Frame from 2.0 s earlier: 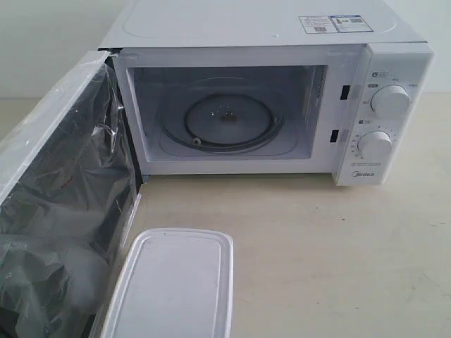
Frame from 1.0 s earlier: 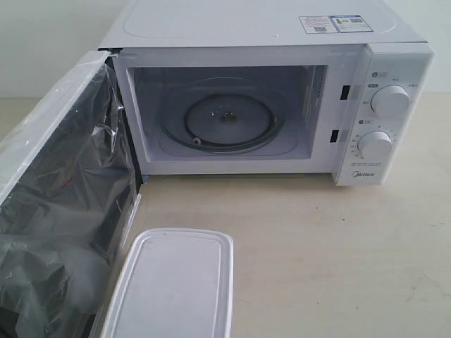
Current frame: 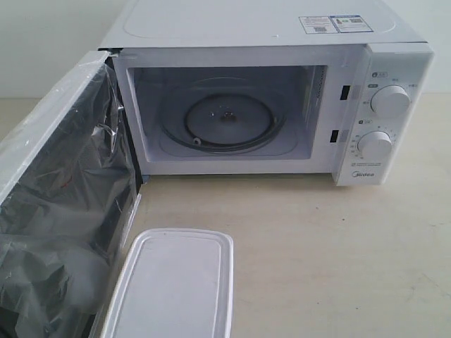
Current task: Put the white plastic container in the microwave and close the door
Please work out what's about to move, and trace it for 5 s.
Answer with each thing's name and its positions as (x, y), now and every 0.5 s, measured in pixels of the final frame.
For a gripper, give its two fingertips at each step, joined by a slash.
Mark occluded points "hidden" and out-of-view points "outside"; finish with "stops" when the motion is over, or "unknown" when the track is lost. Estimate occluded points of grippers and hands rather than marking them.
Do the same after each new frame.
robot's right gripper: outside (378, 68)/(378, 68) (307, 200)/(307, 200) (265, 278)/(265, 278) (251, 276)/(262, 280) (254, 274)/(266, 279) (316, 215)/(332, 219) (303, 240)/(319, 245) (277, 279)/(292, 283) (246, 321)/(258, 326) (222, 306)/(240, 311)

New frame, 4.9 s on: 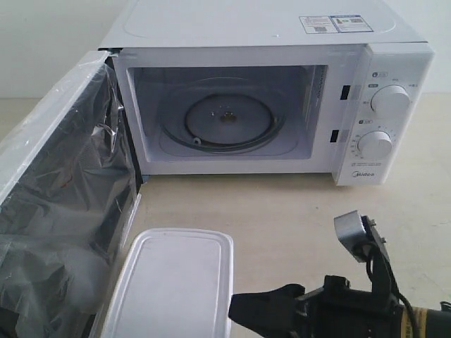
white plastic container: (171, 292) (171, 292) (166, 290) (156, 292) (154, 292) (153, 295) (150, 295) (149, 296) (148, 296) (144, 296) (142, 296)
robot's right gripper: (231, 308)/(244, 312) (211, 326)/(234, 335) (197, 317)/(219, 326) (204, 317)/(212, 319) (205, 313)/(207, 314) (201, 305)/(225, 316) (187, 294)/(206, 302) (187, 302)/(208, 309) (185, 299)/(205, 308) (182, 308)/(197, 313) (183, 308)/(192, 312)

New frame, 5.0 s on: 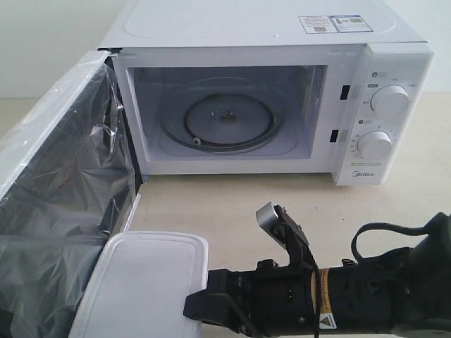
white plastic container: (142, 296) (139, 292) (184, 238) (212, 155) (207, 132) (215, 119) (225, 107) stops
robot's right gripper: (183, 308)/(192, 312) (191, 306)/(192, 307) (237, 248)/(239, 250) (257, 154)/(258, 156) (242, 150)/(242, 152) (248, 138)/(249, 140) (249, 114)/(250, 116) (243, 116)/(244, 118) (243, 114)/(244, 116) (241, 105)/(242, 107) (241, 112)/(242, 114)

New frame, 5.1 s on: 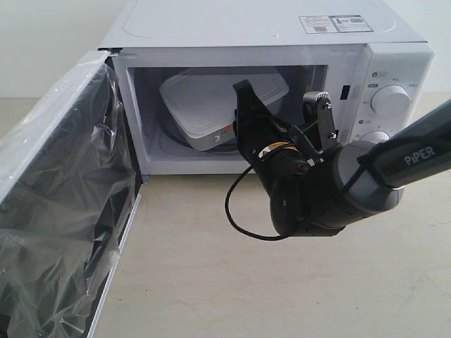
white plastic container: (223, 105) (232, 113) (232, 113) (232, 113) (231, 111) (228, 108) stops
robot's right gripper: (241, 112)/(242, 114) (245, 100)/(253, 124) (210, 125)/(210, 125) (219, 143)/(219, 143) (223, 134)/(223, 134) (215, 123)/(215, 123) (221, 130)/(221, 130) (245, 144)/(245, 144) (292, 184)/(292, 184) (327, 232)/(327, 232) (332, 242)/(332, 242)

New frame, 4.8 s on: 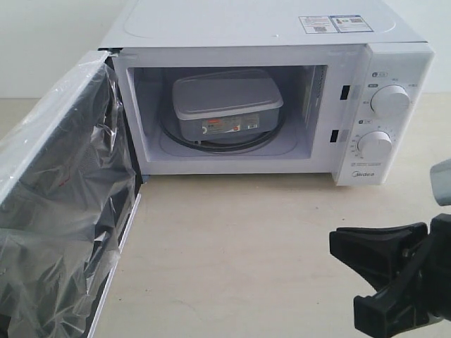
white microwave door: (55, 208) (55, 208) (57, 208) (55, 208) (59, 209) (86, 210) (128, 197) (172, 182) (217, 166) (227, 161) (227, 161)
robot's left gripper: outside outside outside outside outside (32, 179)/(34, 179) (107, 166)/(109, 166) (159, 152)/(162, 152) (161, 152)/(163, 152) (157, 156)/(159, 157) (175, 144)/(177, 144)
robot's right gripper: (332, 239)/(332, 239) (332, 240)/(332, 240) (332, 237)/(332, 237) (332, 242)/(332, 242) (332, 241)/(332, 241) (317, 171)/(317, 171) (316, 155)/(316, 155) (342, 131)/(342, 131) (348, 146)/(348, 146) (384, 146)/(384, 146) (385, 138)/(385, 138)

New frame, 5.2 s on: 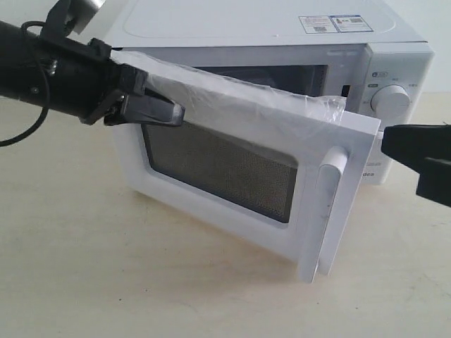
white microwave door: (226, 162) (235, 140) (235, 130) (235, 128) (235, 128) (235, 128) (235, 128) (235, 128) (235, 128) (234, 125) (233, 123)
robot's left gripper: (189, 116)/(191, 116) (200, 86)/(202, 86) (204, 84)/(206, 83) (199, 85)/(201, 85) (100, 83)/(103, 83) outside outside outside stops
robot's right gripper: (385, 138)/(385, 138) (385, 134)/(385, 134) (381, 126)/(381, 126) (341, 107)/(341, 107) (337, 67)/(337, 67) (325, 107)/(325, 107) (312, 113)/(312, 113) (309, 76)/(309, 76) (318, 73)/(318, 73) (324, 68)/(324, 68) (305, 48)/(305, 48)

